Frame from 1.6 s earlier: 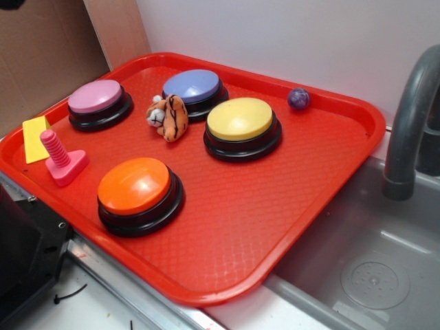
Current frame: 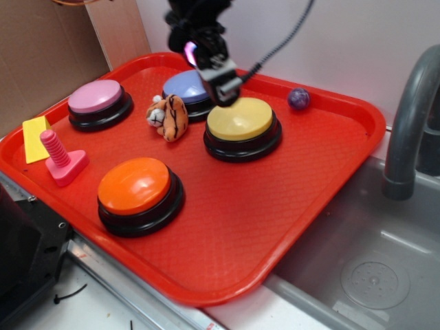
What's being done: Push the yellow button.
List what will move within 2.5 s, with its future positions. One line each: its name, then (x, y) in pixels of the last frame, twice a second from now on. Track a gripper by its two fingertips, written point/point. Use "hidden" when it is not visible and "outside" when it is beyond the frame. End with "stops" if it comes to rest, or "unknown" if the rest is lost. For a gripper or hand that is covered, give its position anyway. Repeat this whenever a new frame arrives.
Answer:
robot's right gripper: (199, 68)/(224, 95) (225, 107)/(256, 131) (222, 107)/(252, 136) (217, 93)/(247, 117) (204, 76)/(237, 99) (195, 54)/(231, 76)

